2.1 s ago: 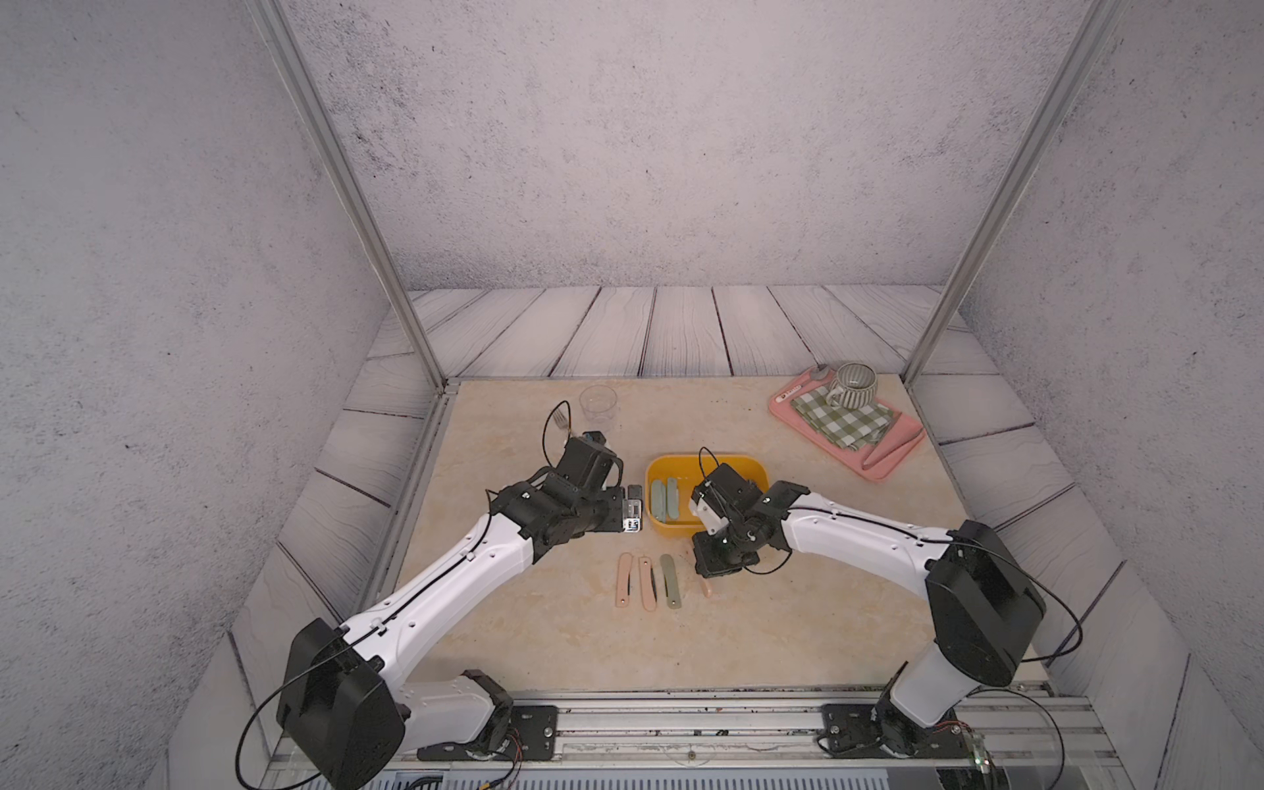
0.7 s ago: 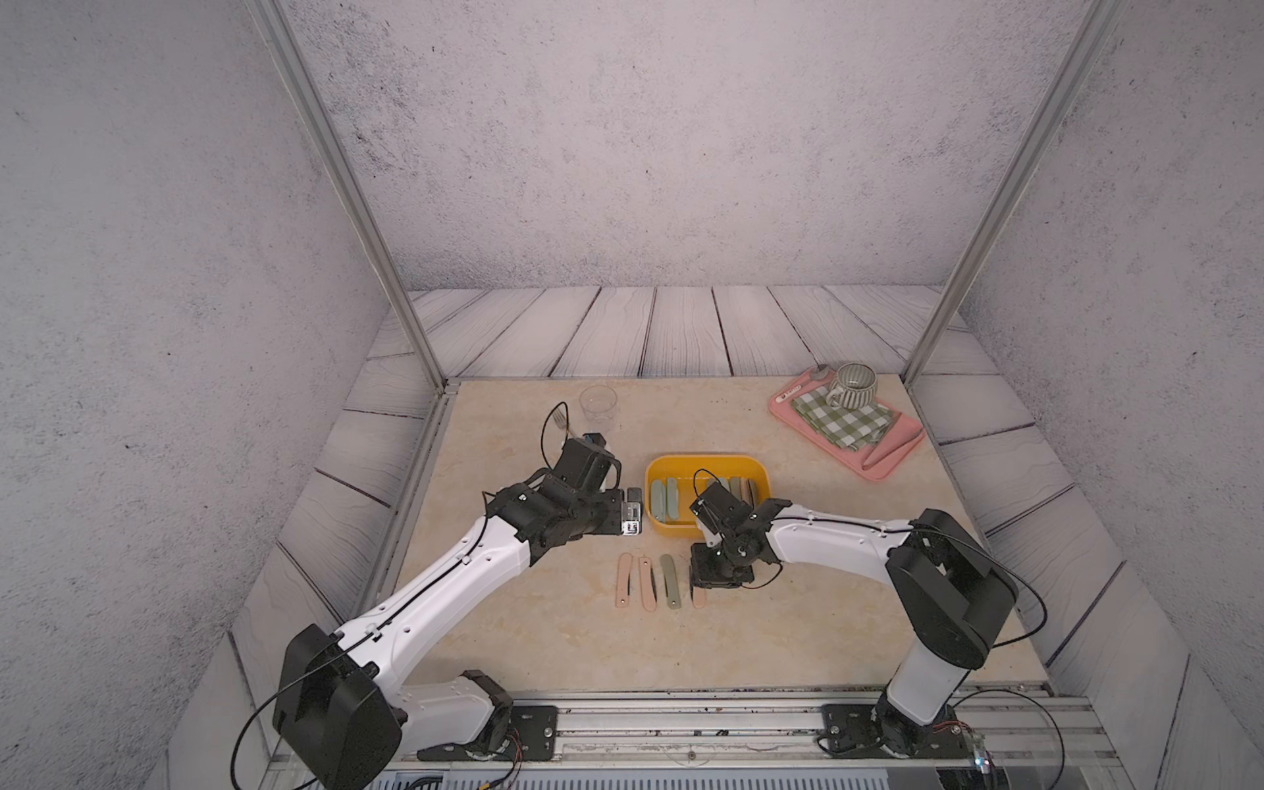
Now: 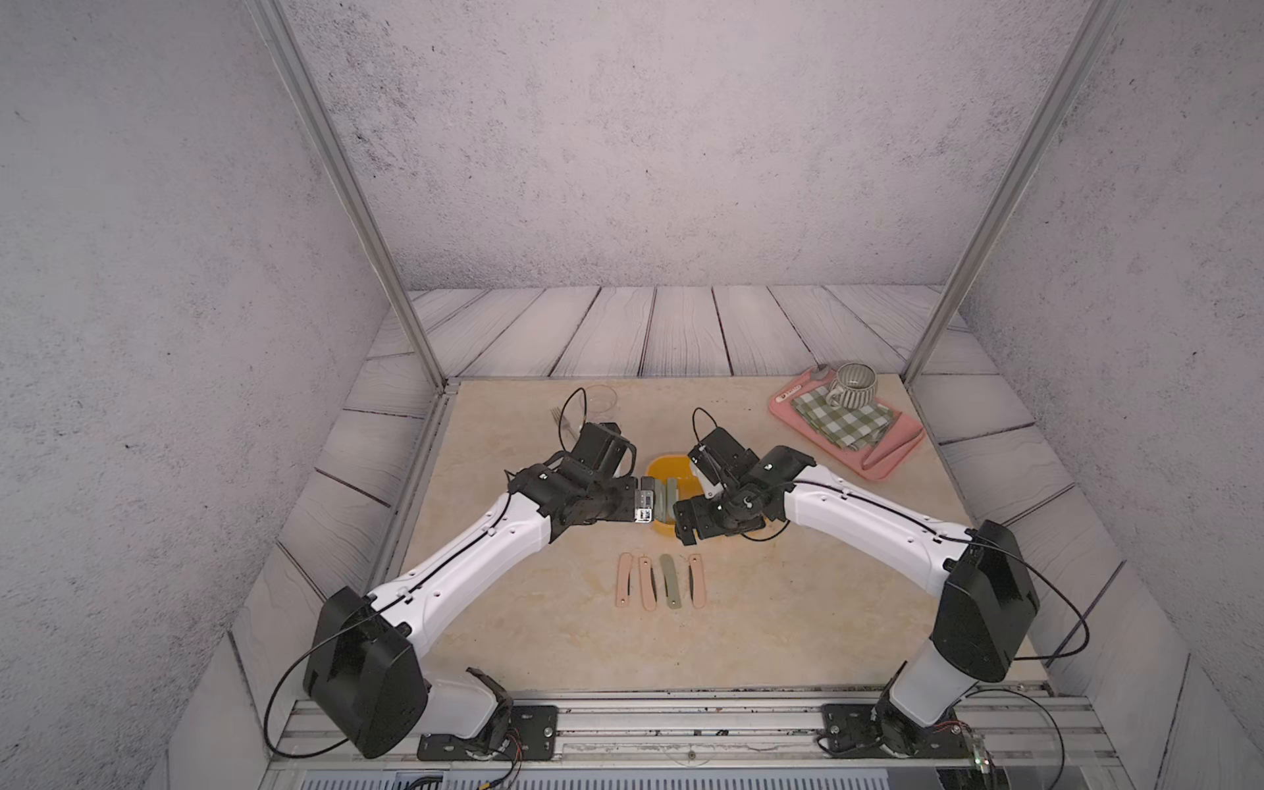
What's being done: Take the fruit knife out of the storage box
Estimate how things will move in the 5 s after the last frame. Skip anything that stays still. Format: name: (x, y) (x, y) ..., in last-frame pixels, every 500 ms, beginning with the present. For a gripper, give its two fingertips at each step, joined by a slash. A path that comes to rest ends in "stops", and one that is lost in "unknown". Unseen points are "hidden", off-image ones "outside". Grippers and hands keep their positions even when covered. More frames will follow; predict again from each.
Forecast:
robot's left gripper: (603, 499)/(654, 500) (654, 484)/(690, 487) (672, 497)/(699, 500) (668, 498)/(696, 502) (672, 501)/(693, 504) (678, 501)/(689, 503) (679, 497)/(690, 499) (687, 482)/(690, 483) (676, 489)/(697, 492) stops
robot's right gripper: (679, 532)/(728, 522) (725, 497)/(775, 497) (733, 494)/(783, 498) stops

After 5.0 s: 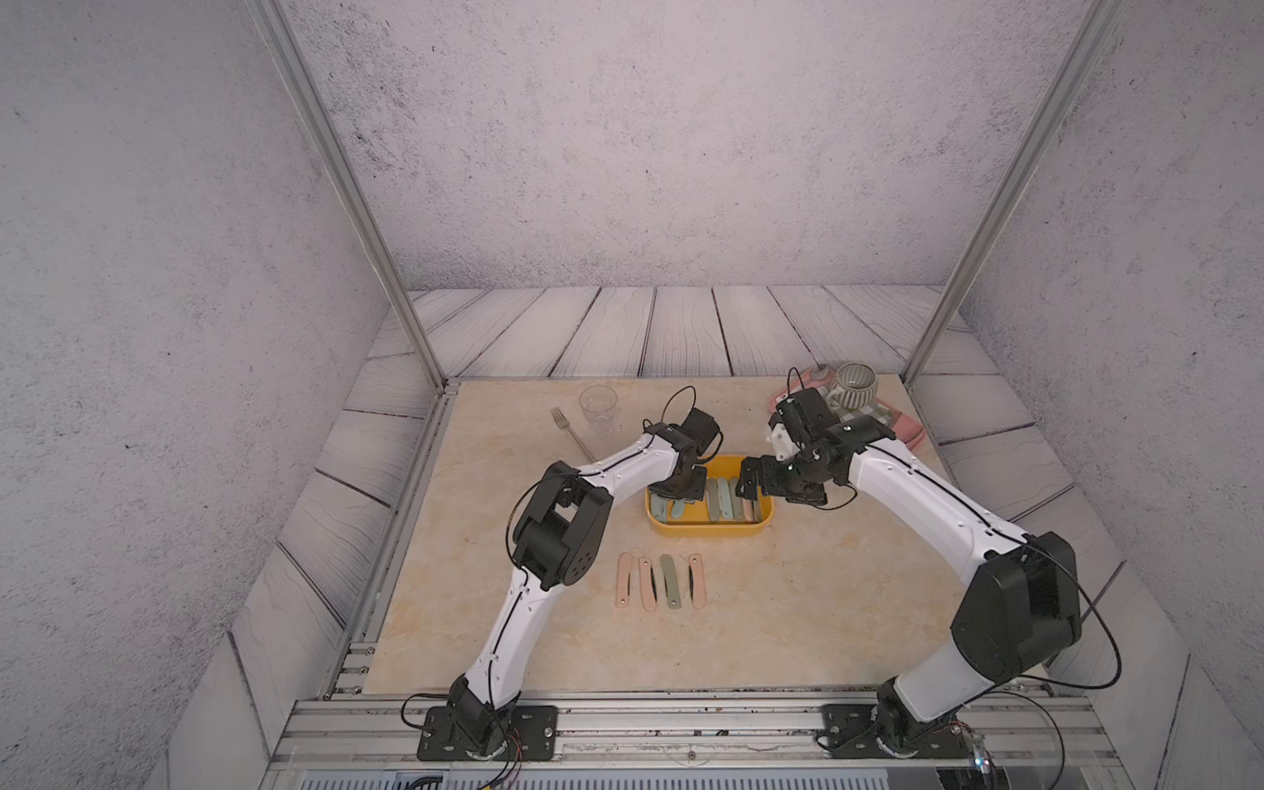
teal folding knife: (679, 500) (681, 494) (682, 484) (658, 496) (616, 542) (603, 567) stops
robot's left gripper: (678, 496)/(689, 498) (679, 492)/(690, 494) (681, 476)/(693, 477) (658, 481)/(670, 483) (603, 546)/(616, 547) (598, 566)/(611, 567) (598, 572)/(610, 573) (586, 568)/(615, 569) (594, 509)/(633, 507) (582, 505)/(635, 503) (574, 501)/(627, 498)
robot's right gripper: (738, 492)/(786, 497) (738, 492)/(786, 497) (739, 491)/(787, 496) (737, 490)/(785, 496) (729, 492)/(775, 498) (724, 498)/(770, 502) (722, 499)/(768, 503) (720, 501)/(766, 505) (710, 492)/(733, 492) (696, 498)/(720, 496) (698, 500)/(716, 498)

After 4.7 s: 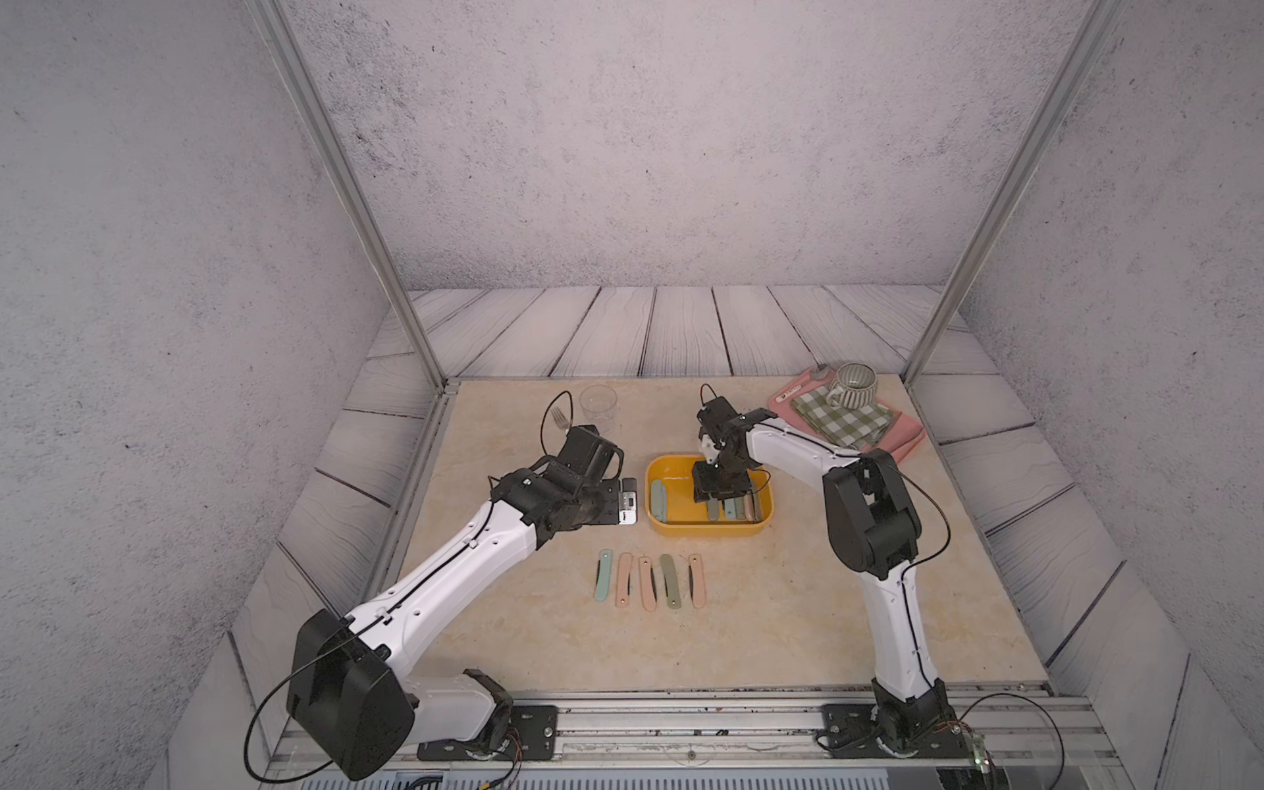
olive folding knife: (713, 500) (713, 500) (714, 500) (715, 492) (718, 490) (723, 545) (722, 580) stops
robot's right gripper: (695, 499)/(718, 498) (701, 499)/(714, 498) (703, 498)/(714, 497) (703, 492)/(714, 490) (707, 475)/(719, 474) (713, 543)/(725, 540) (720, 586)/(732, 583) (714, 580)/(726, 578) (713, 579)/(728, 577) (710, 576)/(731, 573) (706, 561)/(740, 554)

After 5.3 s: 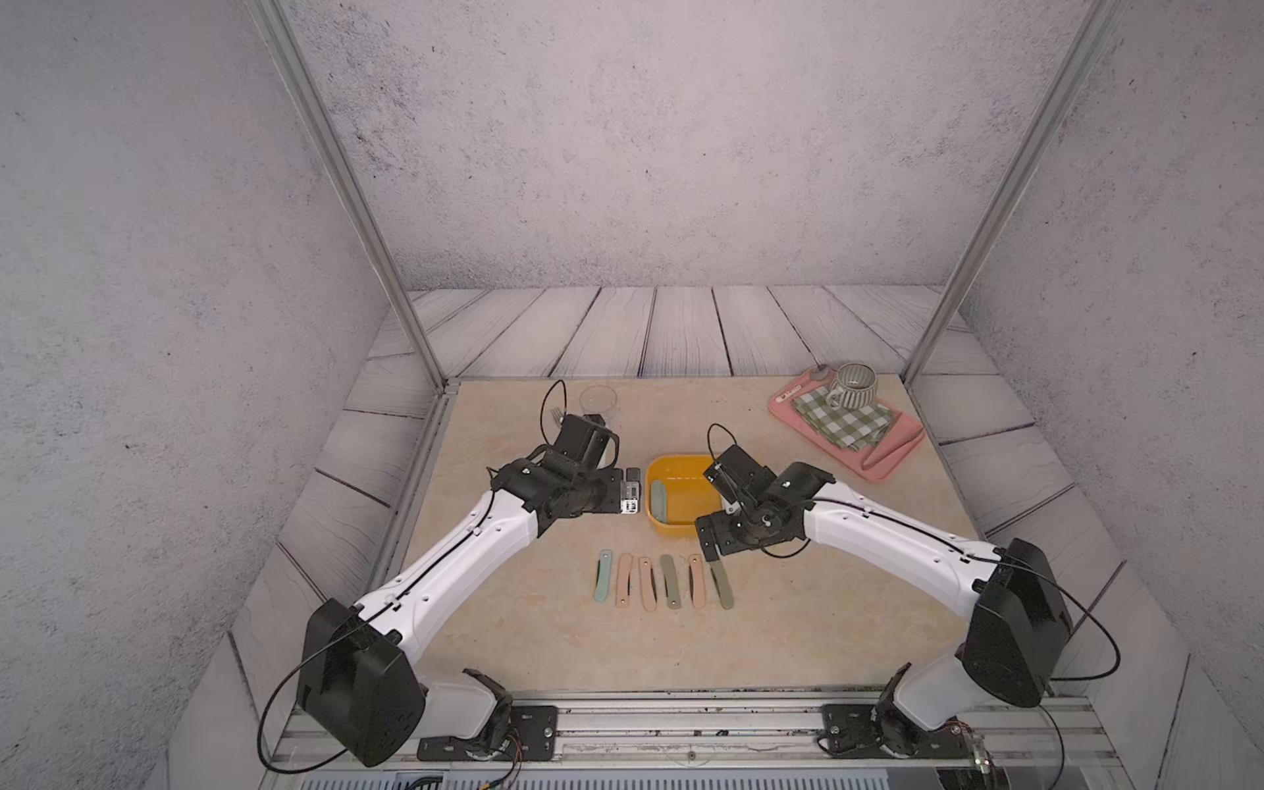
robot's left gripper: (588, 491)/(640, 491) (618, 480)/(669, 487) (647, 476)/(697, 487) (656, 479)/(705, 489) (659, 486)/(703, 496) (662, 498)/(693, 505) (654, 497)/(688, 501) (661, 493)/(691, 493) (682, 499)/(705, 498) (664, 490)/(698, 492) (663, 496)/(694, 498)
robot's right gripper: (705, 544)/(755, 532) (730, 499)/(782, 496) (751, 492)/(803, 495) (763, 497)/(816, 502) (770, 495)/(822, 503) (769, 495)/(820, 503) stops

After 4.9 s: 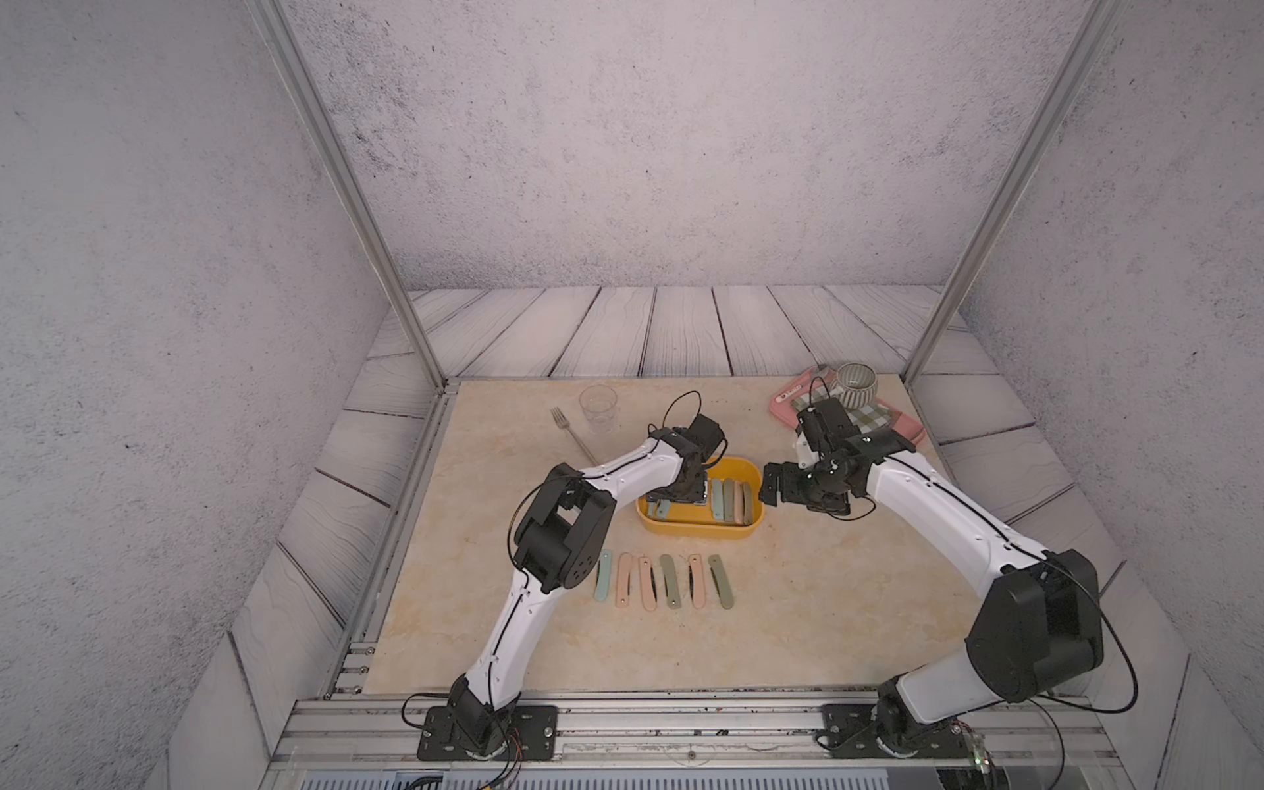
teal folding knife: (664, 500) (671, 500) (676, 500) (678, 498) (681, 487) (660, 493) (612, 536) (589, 559) (583, 569) stops
robot's left gripper: (660, 495)/(694, 498) (671, 497)/(690, 498) (675, 496)/(687, 498) (677, 495)/(688, 497) (680, 476)/(692, 479) (657, 471)/(669, 473) (597, 532)/(610, 533) (580, 559)/(593, 560) (575, 566)/(589, 567) (570, 564)/(592, 566) (576, 515)/(616, 514)
robot's right gripper: (761, 497)/(811, 505) (760, 497)/(810, 505) (760, 497)/(809, 505) (759, 493)/(809, 501) (759, 490)/(808, 498) (755, 491)/(804, 499) (750, 497)/(798, 504) (746, 499)/(794, 505) (745, 502)/(793, 507) (742, 500)/(790, 505) (729, 486)/(764, 487)

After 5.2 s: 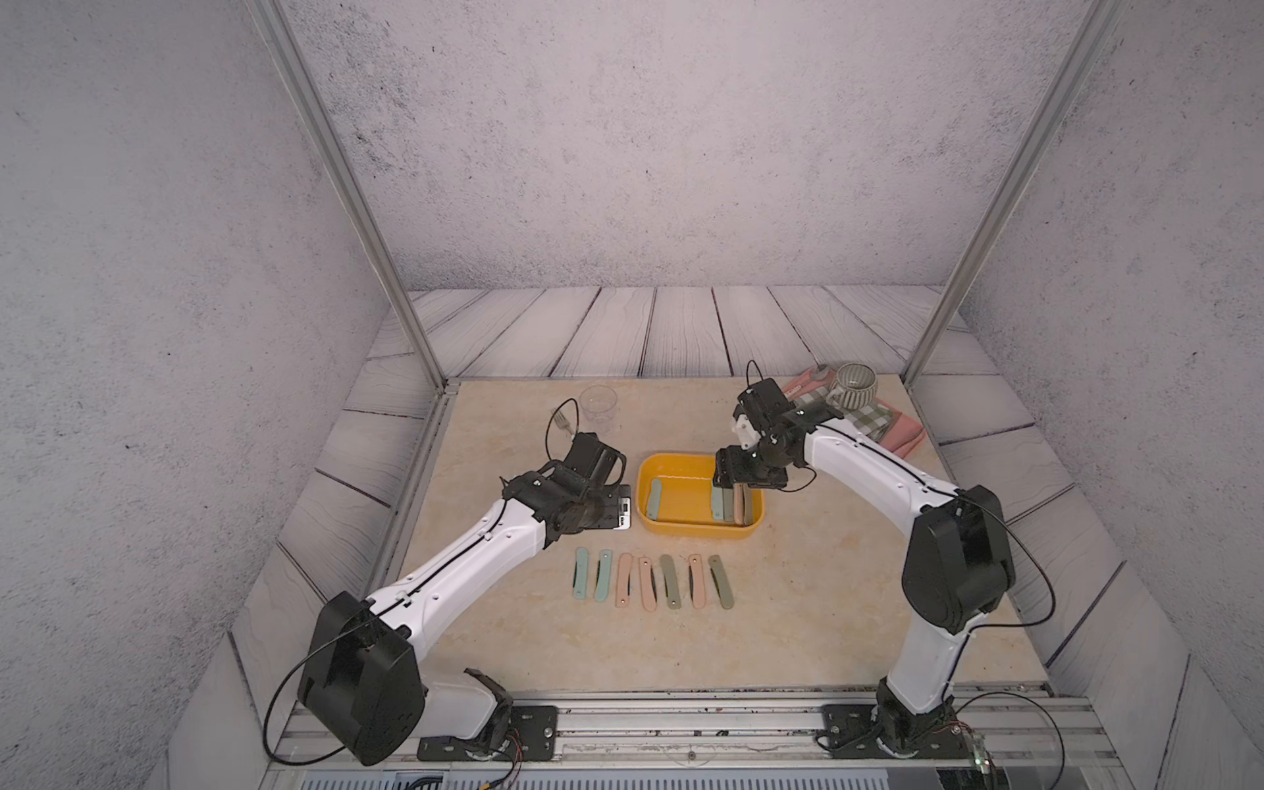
teal folding knife: (717, 500) (716, 500) (714, 500) (714, 500) (716, 500) (717, 497) (717, 487) (730, 499) (749, 549) (754, 576) (751, 578)
robot's right gripper: (714, 483)/(749, 484) (703, 492)/(727, 491) (704, 487)/(725, 485) (702, 489)/(719, 487) (706, 488)/(716, 487) (706, 487)/(716, 486) (705, 477)/(716, 475) (716, 467)/(727, 466) (741, 540)/(753, 537) (744, 561)/(756, 560) (738, 563)/(749, 561)

